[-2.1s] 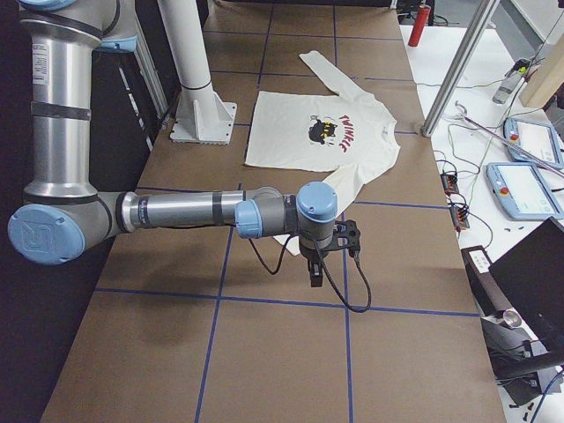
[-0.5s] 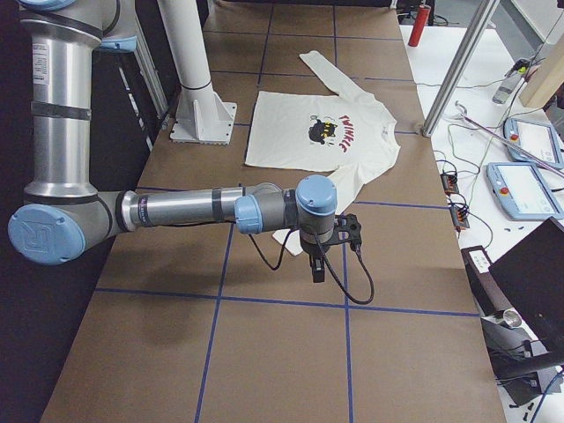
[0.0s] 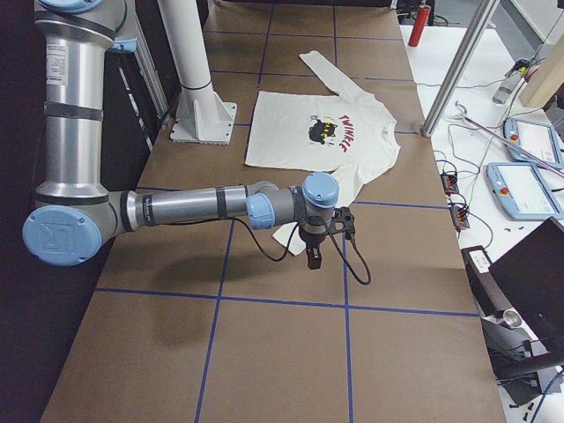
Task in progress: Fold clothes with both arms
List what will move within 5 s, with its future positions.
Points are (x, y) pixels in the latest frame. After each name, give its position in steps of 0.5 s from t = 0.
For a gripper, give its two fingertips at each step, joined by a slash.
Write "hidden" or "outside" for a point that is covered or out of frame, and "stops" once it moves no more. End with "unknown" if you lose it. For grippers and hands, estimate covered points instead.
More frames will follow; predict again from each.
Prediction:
cream long-sleeve shirt: (322, 142) (322, 142) (322, 142) (322, 142) (322, 142) (322, 141) (322, 138) (322, 133) (322, 129) stops
robot's left gripper: outside/(334, 1) outside/(334, 2) outside/(335, 5) outside/(335, 6) outside/(335, 5) outside/(335, 5) outside/(335, 5) outside/(335, 5) outside/(335, 6) (341, 7)/(335, 13) (328, 32)/(327, 38)
robot's right gripper: (306, 238)/(311, 265) (300, 234)/(301, 259) (301, 237)/(298, 259) (299, 241)/(294, 260) (295, 248)/(293, 255) (298, 242)/(298, 242) (320, 187)/(320, 187) (334, 118)/(334, 119) (339, 85)/(339, 85) (330, 78)/(329, 78) (337, 59)/(334, 73)

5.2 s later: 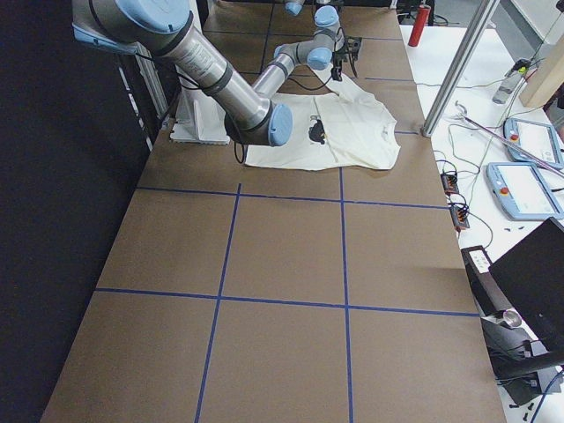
robot's left gripper: (323, 37)/(323, 42) (321, 42)/(321, 48) (318, 48)/(317, 54) (316, 49)/(316, 55) (316, 52)/(316, 54) (316, 53)/(316, 53) (330, 51)/(330, 51) (341, 79)/(341, 79) (337, 129)/(338, 129) (334, 145)/(335, 147) (328, 126)/(330, 130)
robot's right gripper: (345, 63)/(340, 81) (348, 87)/(342, 107) (347, 93)/(340, 114) (346, 93)/(340, 113) (345, 91)/(339, 112) (344, 89)/(338, 110) (347, 99)/(341, 121) (349, 110)/(342, 133) (346, 119)/(339, 145) stops

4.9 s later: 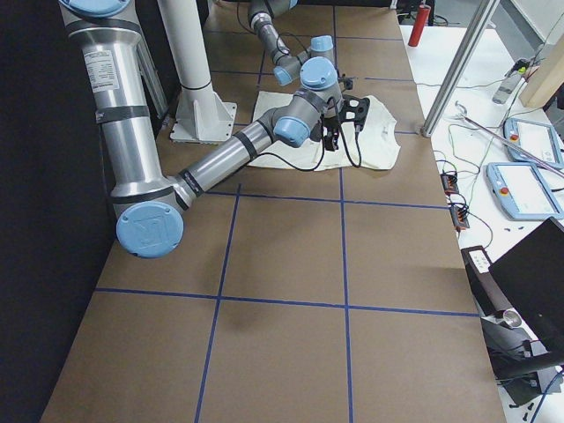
robot's left gripper: (330, 130)/(332, 134) (316, 100)/(316, 101) (308, 88)/(309, 87) (305, 85)/(307, 84) (307, 84)/(309, 83) (306, 82)/(309, 81) (305, 81)/(308, 81) (301, 82)/(305, 82) (277, 81)/(282, 86) (267, 84)/(272, 90) (263, 86)/(267, 92)
robot's right gripper: (344, 123)/(337, 148) (322, 125)/(312, 146) (279, 128)/(268, 145) (256, 144)/(246, 157) (252, 158)/(243, 170) (248, 161)/(243, 166) (247, 162)/(247, 162) (249, 156)/(249, 156) (247, 151)/(247, 151) stops

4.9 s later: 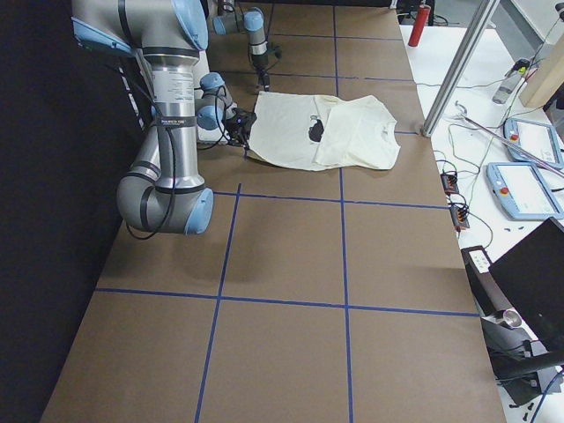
cream long-sleeve shirt: (323, 131) (323, 131) (323, 131) (323, 131) (318, 128) (312, 124) (313, 124) (323, 127) (332, 130) (335, 130) (338, 130)
robot's left gripper: (264, 86)/(267, 92) (262, 87)/(265, 93) (260, 89)/(263, 94) (260, 91)/(262, 94) (261, 91)/(261, 91) (255, 77)/(255, 77) (254, 65)/(254, 65) (288, 78)/(288, 78) (326, 78)/(326, 78) (348, 79)/(348, 79) (354, 83)/(354, 83)
robot's right gripper: (248, 149)/(248, 150) (250, 150)/(250, 150) (250, 149)/(250, 149) (250, 149)/(250, 149) (250, 148)/(250, 148) (238, 135)/(238, 135) (245, 127)/(245, 127) (290, 133)/(290, 133) (329, 152)/(329, 152) (351, 160)/(351, 160) (358, 162)/(358, 162)

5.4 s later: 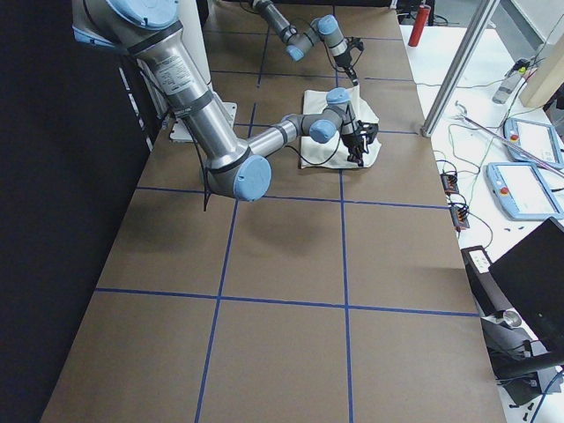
cream long-sleeve shirt: (340, 130) (340, 130) (340, 130) (340, 130) (340, 130) (340, 130) (339, 131) (333, 133) (327, 135) (316, 139) (300, 144)
robot's left gripper: (356, 86)/(356, 86) (357, 86)/(357, 86) (358, 85)/(359, 86) (359, 84)/(360, 85) (359, 83)/(359, 84) (358, 84)/(359, 85) (358, 84)/(359, 85) (358, 84)/(358, 85) (357, 85)/(358, 85) (356, 86)/(357, 87) (343, 89)/(344, 91)
robot's right gripper: (361, 166)/(361, 166) (364, 163)/(364, 165) (360, 152)/(358, 158) (328, 154)/(322, 165) (314, 153)/(307, 164) (309, 156)/(302, 167) (304, 161)/(298, 170) (301, 165)/(301, 165) (297, 161)/(297, 161) (247, 150)/(246, 150) (216, 141)/(213, 145)

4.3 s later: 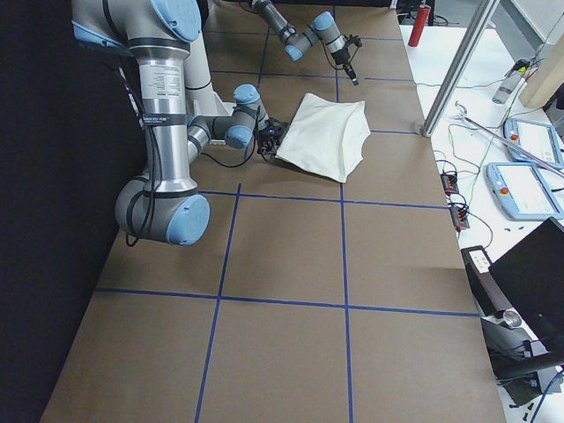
cream long-sleeve shirt: (324, 137) (308, 142) (291, 147) (279, 151) (279, 151) (279, 151) (291, 145) (308, 137) (324, 130) (328, 128) (329, 128)
robot's left gripper: (357, 85)/(357, 86) (352, 89)/(353, 90) (327, 89)/(329, 90) (302, 95)/(306, 96) (286, 105)/(291, 107) (285, 106)/(290, 109) (291, 107)/(292, 107) (326, 97)/(326, 97) (373, 101)/(373, 101) (364, 92)/(368, 93) (356, 92)/(360, 93)
robot's right gripper: (276, 155)/(276, 155) (220, 147)/(220, 147) (226, 136)/(219, 146) (238, 135)/(229, 152) (262, 123)/(252, 140) (270, 122)/(260, 139) (271, 120)/(261, 138) (272, 120)/(262, 138) (277, 116)/(267, 134) (281, 117)/(271, 134) (287, 131)/(278, 145)

